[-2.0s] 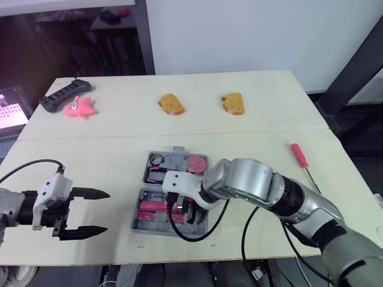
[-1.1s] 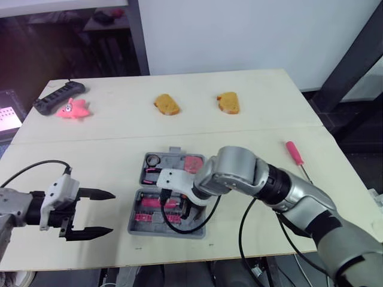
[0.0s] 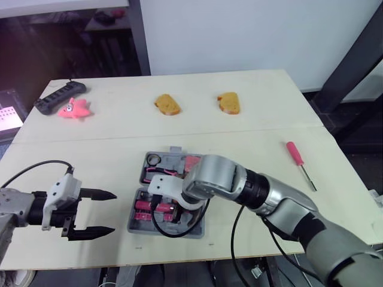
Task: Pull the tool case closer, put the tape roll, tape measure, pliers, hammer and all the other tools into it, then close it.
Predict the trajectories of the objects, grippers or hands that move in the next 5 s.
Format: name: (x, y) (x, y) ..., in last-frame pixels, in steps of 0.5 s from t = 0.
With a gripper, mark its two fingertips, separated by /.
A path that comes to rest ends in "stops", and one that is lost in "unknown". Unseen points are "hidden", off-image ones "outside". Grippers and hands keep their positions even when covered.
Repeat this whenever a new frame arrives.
left gripper: (117, 197)/(115, 229) (117, 197)/(115, 228) (117, 196)/(116, 227) (118, 194)/(117, 226) (120, 193)/(119, 223) stops
right gripper: (177, 205)/(176, 210) (175, 201)/(173, 208) (173, 196)/(170, 206) (171, 197)/(169, 204) (169, 199)/(167, 203) (167, 200)/(166, 203) stops

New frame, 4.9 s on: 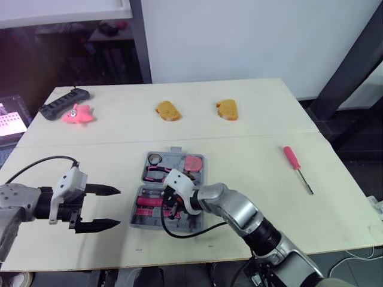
pink-handled screwdriver: (297, 169) (296, 173) (300, 171) (308, 173) (306, 172) (305, 172) (305, 172) (305, 172) (305, 172) (305, 172) (285, 181)
left gripper: (121, 192)/(120, 222) (121, 193)/(121, 223) (117, 190)/(119, 218) (82, 183)/(90, 206) (43, 193)/(57, 212) (38, 197)/(54, 215) (80, 193)/(94, 216) (123, 189)/(135, 216) (140, 187)/(150, 215) (140, 187)/(150, 215) (138, 186)/(148, 214)
right gripper: (167, 203)/(166, 206) (166, 203)/(165, 206) (169, 199)/(169, 202) (243, 182)/(240, 185) (302, 193)/(287, 202) (333, 194)/(313, 206) (322, 181)/(307, 190) (311, 168)/(301, 173) (306, 163)/(298, 166) (304, 164)/(298, 166) (285, 175)/(278, 178)

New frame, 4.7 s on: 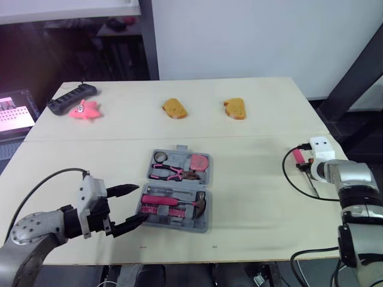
pink-handled screwdriver: (305, 172) (272, 188) (245, 203) (241, 216) (240, 216) (241, 215) (219, 204) (173, 197) (169, 206) (166, 216) (162, 220)
left gripper: (139, 187)/(150, 215) (138, 186)/(146, 214) (137, 186)/(144, 214) (138, 192)/(144, 221) (134, 191)/(136, 223) (133, 191)/(134, 224) (129, 187)/(130, 219) (116, 186)/(118, 215) (114, 192)/(114, 223) (112, 198)/(111, 230) (113, 203)/(111, 235)
right gripper: (304, 164)/(297, 166) (272, 182)/(265, 185) (247, 199)/(237, 202) (247, 207)/(226, 208) (248, 212)/(232, 214) (244, 209)/(236, 211) (222, 202)/(216, 205) (176, 194)/(174, 200) (171, 204)/(169, 209) (166, 213)/(165, 219) (163, 217)/(162, 223)

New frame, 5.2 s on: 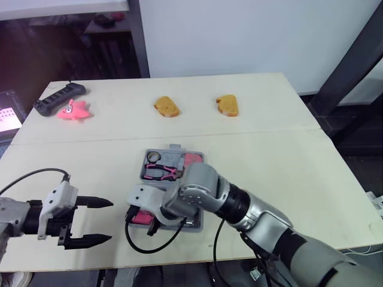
grey tool case: (169, 190) (166, 190) (166, 190) (166, 190) (166, 190) (166, 190) (170, 190) (174, 190) (174, 191) (174, 207) (173, 218)
pink-handled hammer: hidden hidden hidden hidden (165, 203) (165, 203) (168, 202) (172, 202) (171, 203) (172, 221) (171, 231)
pink-handled screwdriver: (160, 220) (159, 221) (160, 222) (160, 222) (160, 222) (160, 222) (163, 221) (166, 219) (167, 222) (171, 243) (169, 257)
black tape roll: (153, 157) (151, 157) (151, 157) (151, 157) (151, 157) (151, 157) (155, 156) (159, 155) (157, 158) (150, 173) (151, 181)
pink tape measure: (192, 161) (191, 161) (191, 161) (191, 161) (191, 161) (191, 161) (194, 161) (197, 161) (196, 163) (192, 173) (193, 182)
pink and black pliers: (168, 173) (166, 173) (166, 173) (166, 173) (166, 173) (166, 173) (169, 173) (172, 172) (172, 174) (169, 190) (169, 199)
left gripper: (114, 204)/(112, 237) (114, 204)/(113, 236) (114, 202)/(113, 234) (113, 199)/(112, 231) (113, 198)/(112, 229) (113, 199)/(112, 231) (113, 192)/(115, 220) (127, 183)/(129, 193) (143, 183)/(142, 185) (144, 202)/(143, 204) (144, 211)/(142, 213)
right gripper: (162, 218)/(160, 223) (160, 219)/(159, 224) (159, 215)/(156, 225) (157, 216)/(154, 221) (157, 218)/(155, 221) (159, 220)/(158, 223) (169, 204)/(168, 207) (199, 190)/(198, 192) (207, 190)/(206, 191) (203, 198)/(202, 200) (205, 208)/(203, 210)

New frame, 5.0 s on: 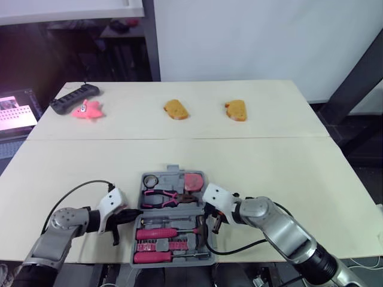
left gripper: (144, 211)/(142, 213) (147, 206)/(146, 207) (147, 206)/(146, 207) (147, 206)/(146, 210) (146, 208)/(145, 222) (144, 210)/(145, 235) (146, 217)/(146, 239) (150, 228)/(150, 239) (154, 236)/(153, 238) stops
right gripper: (205, 208)/(203, 210) (206, 207)/(205, 209) (207, 207)/(206, 209) (209, 205)/(207, 209) (216, 197)/(209, 208) (223, 189)/(211, 207) (221, 189)/(211, 205) (213, 194)/(209, 203) (205, 196)/(206, 198) (196, 181)/(199, 184) (195, 176)/(198, 180)

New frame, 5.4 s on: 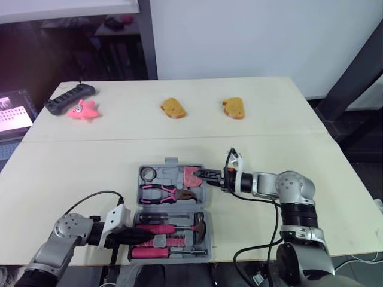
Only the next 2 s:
grey tool case: (171, 214) (169, 218) (168, 222) (171, 232) (172, 234)
black tape roll: (148, 174) (143, 184) (137, 194) hidden hidden
pink tape measure: (193, 176) (193, 185) (193, 194) hidden hidden
left gripper: (155, 235)/(154, 237) (136, 229)/(135, 231) (117, 224)/(116, 225) (97, 211)/(97, 214) (96, 202)/(95, 205)
right gripper: (193, 173)/(198, 177) (197, 177)/(197, 185) (201, 181)/(196, 192) (224, 190)/(222, 222) (240, 202)/(235, 237)

